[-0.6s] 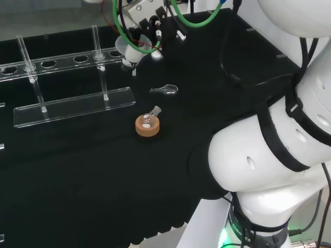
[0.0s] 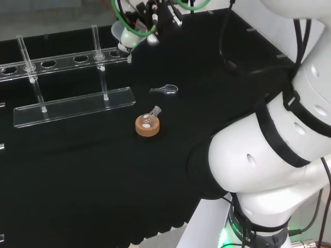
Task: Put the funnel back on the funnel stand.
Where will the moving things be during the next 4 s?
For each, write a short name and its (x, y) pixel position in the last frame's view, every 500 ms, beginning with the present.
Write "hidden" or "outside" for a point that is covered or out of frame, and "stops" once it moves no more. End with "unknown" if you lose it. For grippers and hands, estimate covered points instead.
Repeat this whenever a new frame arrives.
translucent plastic funnel: (127, 37) (123, 34) (118, 30) (115, 27) (115, 29) (115, 30) (114, 38) (115, 45) (115, 49)
robot's hand: (132, 39) (123, 26) (121, 25) (117, 29) (116, 27) (117, 33) (116, 40) (116, 43) (107, 38)

